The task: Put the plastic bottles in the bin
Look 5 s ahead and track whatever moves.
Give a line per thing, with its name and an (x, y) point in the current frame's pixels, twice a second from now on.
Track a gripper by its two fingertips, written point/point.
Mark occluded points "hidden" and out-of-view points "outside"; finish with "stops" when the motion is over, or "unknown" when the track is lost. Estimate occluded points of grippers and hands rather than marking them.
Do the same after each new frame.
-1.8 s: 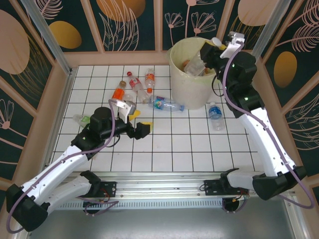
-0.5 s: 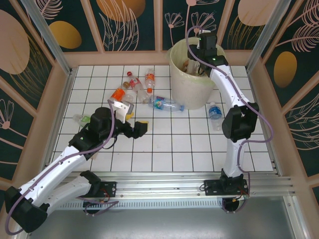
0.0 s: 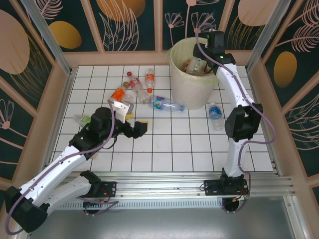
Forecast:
clear bottle with white cap: (130, 104) (130, 104) (130, 104) hidden hidden hidden (130, 106) (142, 106) (155, 105) (158, 106) (160, 101)
robot's left gripper: (133, 114)/(147, 123) (133, 114)/(147, 122) (123, 110)/(141, 112) (117, 107)/(134, 108) (116, 111)/(131, 111) (120, 113)/(131, 113) (123, 114)/(133, 114) (144, 111)/(150, 110) (158, 111)/(162, 111) (162, 111)/(165, 112) (162, 111)/(166, 112)
robot's right gripper: (198, 49)/(208, 51) (201, 46)/(212, 48) (188, 57)/(199, 58) (177, 76)/(188, 73) (176, 87)/(187, 84) (177, 87)/(187, 84) (177, 88)/(188, 86) (172, 89)/(182, 90) (158, 96)/(167, 96) (153, 99)/(161, 99) (154, 97)/(160, 97)

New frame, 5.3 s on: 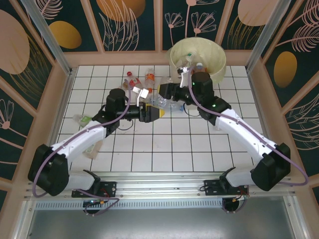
clear bottle with white cap: (162, 94) (189, 60) (189, 47) (188, 50) (188, 58) (188, 63) stops
robot's left gripper: (158, 109)/(164, 112) (139, 103)/(151, 111) (131, 107)/(145, 114) (130, 110)/(145, 118) (130, 111)/(145, 118) (131, 112)/(145, 119) (131, 112)/(145, 119) (131, 112)/(145, 119) (134, 110)/(148, 116) (143, 103)/(156, 113) (152, 93)/(161, 106)
robot's right gripper: (159, 88)/(166, 87) (184, 53)/(194, 53) (187, 33)/(197, 34) (180, 43)/(190, 43) (180, 48)/(190, 49) (182, 54)/(192, 55) (180, 57)/(193, 58) (182, 53)/(195, 54) (188, 50)/(202, 51) (184, 80)/(197, 80) (186, 100)/(198, 100)

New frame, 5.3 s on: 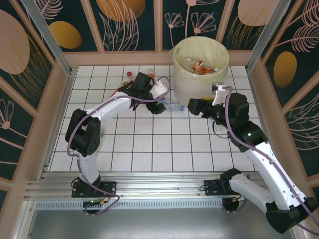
blue-capped bottle with colourful label: (166, 104) (167, 104) (168, 106) (169, 109) (168, 111) (168, 109) (170, 106) (171, 104) stops
robot's left gripper: (156, 94)/(164, 107) (160, 96)/(167, 109) (161, 98)/(167, 110) (160, 107)/(167, 119) (158, 116)/(166, 123) (159, 118)/(166, 124) (166, 114)/(172, 118) (170, 115)/(176, 119) stops
robot's right gripper: (189, 100)/(201, 99) (190, 101)/(202, 100) (187, 104)/(201, 102) (187, 105)/(201, 103) (187, 105)/(201, 103) (188, 105)/(203, 105) (188, 103)/(201, 108) (178, 97)/(189, 103) (177, 85)/(185, 88) (177, 84)/(183, 86) (176, 85)/(180, 87)

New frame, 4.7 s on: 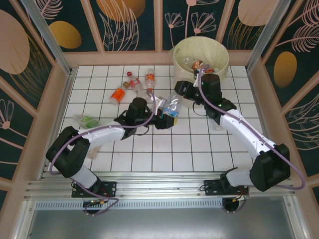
clear bottle with white cap: (189, 64) (189, 64) (189, 64) (189, 64) (189, 64) (189, 64) (188, 64) (188, 64) (187, 69) stops
blue-capped bottle with colourful label: (173, 105) (173, 105) (175, 101) (188, 79) (203, 60) (210, 57) (211, 61) (211, 66) (205, 69) stops
robot's left gripper: (172, 116)/(177, 120) (171, 116)/(177, 120) (170, 115)/(178, 121) (162, 107)/(172, 117) (152, 111)/(163, 122) (149, 111)/(161, 123) (149, 112)/(161, 124) (150, 113)/(161, 125) (150, 114)/(161, 125) (150, 114)/(162, 125) (154, 114)/(165, 125)
robot's right gripper: (176, 85)/(182, 87) (176, 85)/(180, 87) (177, 83)/(181, 84) (194, 55)/(199, 56) (218, 29)/(225, 30) (223, 30)/(229, 31) (218, 45)/(223, 46) (214, 47)/(219, 48) (204, 58)/(215, 59) (204, 49)/(216, 51) (212, 57)/(225, 59)

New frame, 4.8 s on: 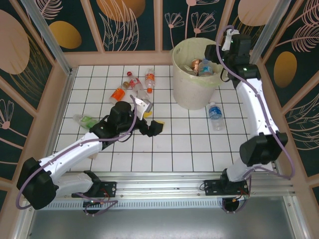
blue-label bottle with white cap: (216, 117) (216, 117) (216, 117) (216, 117) (216, 117) (216, 116) (219, 115) (229, 104) (235, 74) (225, 45) (205, 46)
robot's left gripper: (152, 113)/(164, 124) (159, 118)/(167, 130) (156, 113)/(163, 128) (155, 115)/(163, 129) stops
robot's right gripper: (209, 49)/(222, 50) (211, 83)/(223, 87) (210, 115)/(225, 122) (212, 116)/(227, 122) (212, 116)/(225, 121) (211, 117)/(223, 122) (212, 117)/(222, 121) (225, 108)/(234, 114) (231, 72)/(242, 77) (215, 47)/(227, 50) (198, 53)/(208, 54)

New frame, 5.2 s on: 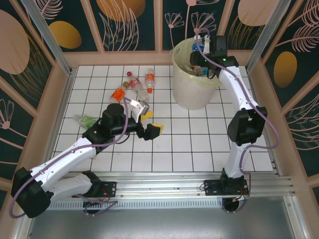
blue-label bottle with white cap: (198, 52) (198, 48) (188, 57) (190, 61) stops
red-label bottle with red cap: (138, 88) (138, 88) (138, 88) (138, 88) (138, 88) (138, 88) (138, 88) (138, 88) (137, 88) (136, 89) (136, 95)
robot's left gripper: (153, 115)/(163, 127) (153, 114)/(163, 126) (153, 114)/(163, 126) (145, 106)/(159, 116) (130, 98)/(149, 103) (128, 91)/(146, 92) (133, 95)/(149, 92) (131, 98)/(145, 94) (131, 100)/(143, 96) (134, 99)/(141, 97) (132, 110)/(139, 108)
robot's right gripper: (193, 58)/(204, 58) (190, 49)/(201, 53) (186, 46)/(197, 55) (185, 49)/(196, 55) (180, 59)/(193, 58) (168, 91)/(181, 85) (168, 107)/(180, 101) (168, 108)/(180, 102) (170, 107)/(183, 101) (172, 108)/(185, 104) (171, 106)/(184, 105)

